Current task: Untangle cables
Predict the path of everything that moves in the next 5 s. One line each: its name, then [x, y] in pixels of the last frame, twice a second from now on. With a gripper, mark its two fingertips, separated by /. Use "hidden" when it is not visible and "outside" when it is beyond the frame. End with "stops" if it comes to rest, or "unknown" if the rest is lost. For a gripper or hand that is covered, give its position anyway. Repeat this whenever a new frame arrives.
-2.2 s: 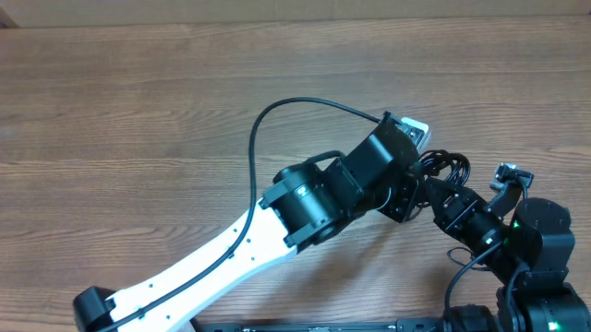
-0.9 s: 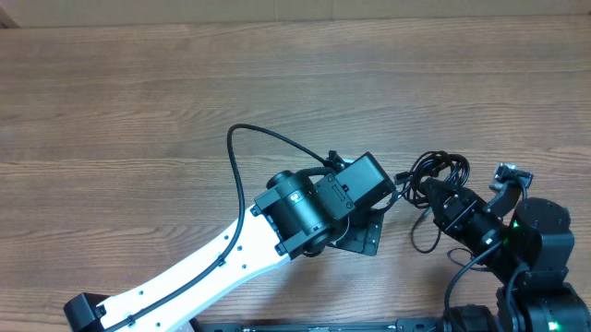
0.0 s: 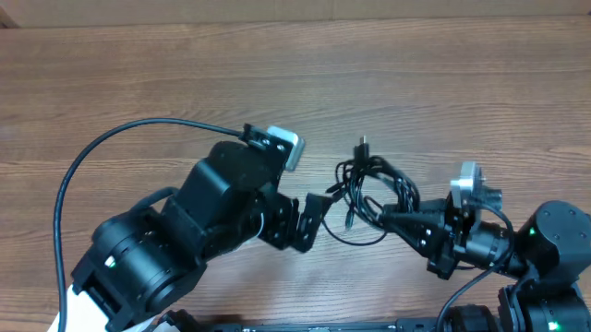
black cable bundle: [372, 192] [366, 223] [370, 225] [356, 204] [337, 177] [343, 166] [372, 169] [396, 172] [397, 174] [399, 175] [385, 160]
robot's left gripper: [276, 177]/[329, 202] [300, 170]/[343, 220] [353, 190]/[363, 211] [338, 183]/[338, 184] [300, 158]/[301, 158] [314, 143]/[314, 143] [346, 143]/[347, 144] [368, 156]/[368, 156] [366, 158]/[367, 159] [372, 163]/[372, 163] [374, 165]/[374, 165]
robot's right gripper: [382, 213]/[382, 212] [378, 243]/[378, 242] [378, 248]/[378, 247] [376, 260]/[379, 212] [382, 203]/[398, 196] [385, 198]/[392, 201] [388, 195]/[391, 200] [392, 190]/[395, 195] [393, 189]/[395, 194] [397, 186]/[398, 189] [400, 189]/[400, 189]

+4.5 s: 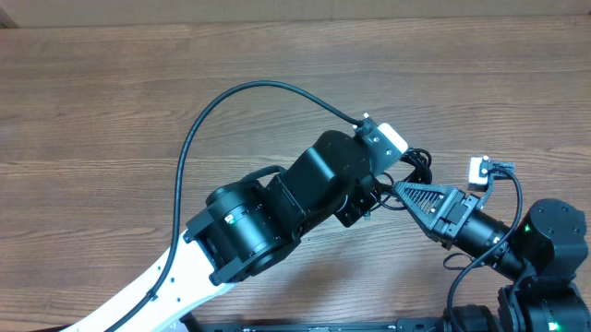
black cable bundle: [399, 175] [385, 160] [371, 146] [380, 154] [390, 163] [397, 170] [399, 173] [397, 161] [368, 129] [379, 138] [392, 150]
robot's left gripper: [372, 163]/[372, 163] [374, 165]/[374, 165] [335, 133]/[335, 133] [347, 140]/[348, 140] [364, 154]/[364, 154] [367, 157]/[368, 158] [372, 161]/[373, 161] [358, 146]/[359, 146] [319, 117]/[319, 117] [337, 128]/[337, 129] [358, 139]/[358, 139]
robot's right gripper: [397, 186]/[398, 189] [400, 189]/[400, 189] [388, 205]/[388, 205] [384, 202]/[395, 203] [390, 188]/[397, 190] [396, 179]/[401, 181] [399, 175]/[402, 176] [398, 179]/[398, 179] [387, 203]/[387, 203] [392, 182]/[403, 193] [400, 164]/[413, 181]

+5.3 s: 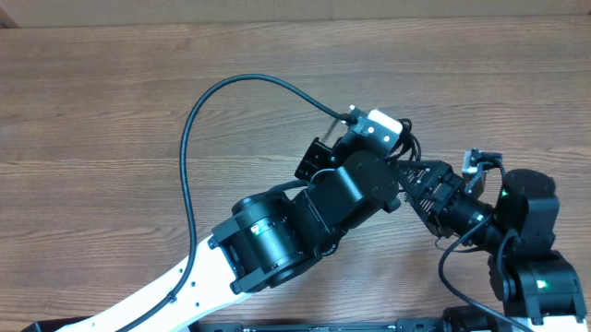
black cable bundle: [386, 149] [390, 148] [388, 146] [369, 155] [352, 194] [365, 225] [378, 217] [382, 206] [381, 201] [377, 208] [377, 208]
robot's left gripper: [356, 138]/[356, 138] [363, 129]/[364, 129] [353, 123]/[353, 123] [336, 134]/[337, 134] [327, 154]/[328, 154] [355, 198]/[355, 199] [336, 158]/[367, 199] [294, 148]/[346, 176] [320, 153]/[357, 186] [341, 160]/[366, 188] [348, 167]/[364, 186]
robot's right gripper: [392, 167]/[407, 192] [393, 178]/[414, 210] [408, 191]/[435, 226] [397, 192]/[428, 218] [371, 208]/[399, 209] [368, 216]/[383, 204] [377, 208]/[377, 207] [393, 192]/[394, 192] [383, 195]/[383, 195] [377, 201]/[377, 201] [376, 200]/[376, 200]

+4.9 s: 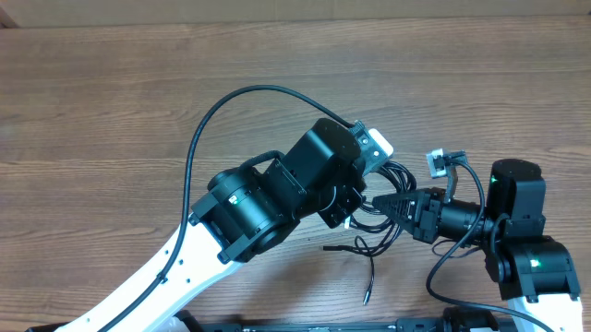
black cable bundle: [377, 208] [376, 208] [376, 207] [376, 207] [376, 207] [376, 207] [369, 206] [358, 205] [349, 200] [340, 205] [360, 214]
robot's left gripper: [351, 171]/[360, 181] [353, 173]/[357, 177] [340, 151]/[377, 195] [343, 153]/[371, 185] [348, 158]/[369, 183] [358, 171]/[359, 171] [362, 177]/[362, 177] [357, 174]/[357, 175] [349, 171]/[349, 172] [340, 186]/[340, 186] [372, 189]/[371, 191]
robot's right gripper: [376, 201]/[377, 201] [374, 202]/[374, 202] [373, 202]/[374, 202] [371, 205]/[371, 205] [372, 202]/[372, 202] [373, 201]/[373, 201] [373, 199]/[387, 198] [370, 205]/[385, 201] [371, 206]/[379, 200] [374, 199]/[384, 189] [372, 209]/[372, 206]

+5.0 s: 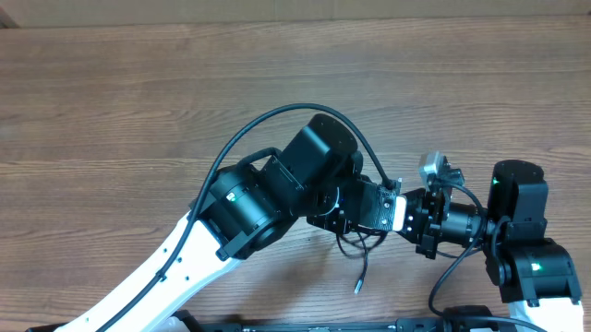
black cable bundle: [360, 214] [369, 193] [379, 172] [374, 170] [369, 168] [365, 166] [362, 164] [354, 151] [353, 143] [363, 147] [348, 146]
robot's left gripper: [372, 189]/[371, 191] [358, 149]/[370, 210] [328, 159]/[376, 192] [324, 172]/[380, 177] [324, 175]/[375, 170] [334, 167]/[364, 161] [345, 164]/[345, 164] [314, 150]/[314, 150] [330, 139]/[331, 139] [345, 141]/[345, 141] [329, 141]/[330, 141]
robot's right gripper: [372, 209]/[372, 206] [381, 197]/[382, 196] [387, 165]/[387, 165] [387, 154]/[387, 154] [383, 156]/[383, 156] [382, 156]/[382, 156] [379, 163]/[381, 158] [376, 167]/[387, 162] [378, 170]/[386, 163] [380, 170]/[380, 170] [377, 176]/[377, 176]

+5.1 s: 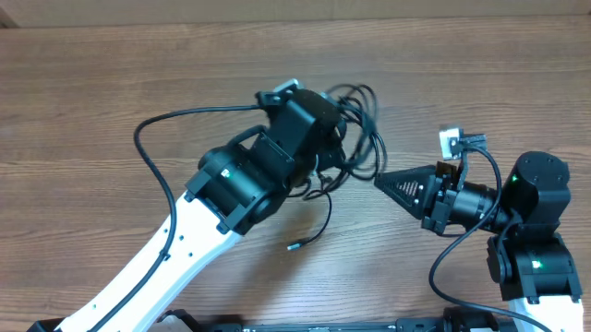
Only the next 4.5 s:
black cable bundle: [344, 146] [334, 140] [351, 149] [367, 159] [381, 166] [381, 167] [364, 155] [358, 144] [358, 147] [372, 167]
robot's left gripper: [324, 137]/[324, 137] [312, 137]/[313, 137] [324, 149]/[324, 149] [352, 155]/[352, 155] [371, 165]/[371, 165] [370, 164]/[370, 165] [351, 145]/[351, 145] [341, 133]/[341, 133] [342, 139]/[342, 139] [357, 157]/[358, 157]
robot's right gripper: [376, 181]/[376, 180] [371, 188]/[385, 173] [374, 177]/[394, 168] [389, 171]/[421, 180] [390, 169]/[422, 181] [395, 178]/[428, 197] [402, 182]/[436, 205] [398, 182]/[433, 203] [387, 175]/[420, 173] [394, 165]/[428, 169]

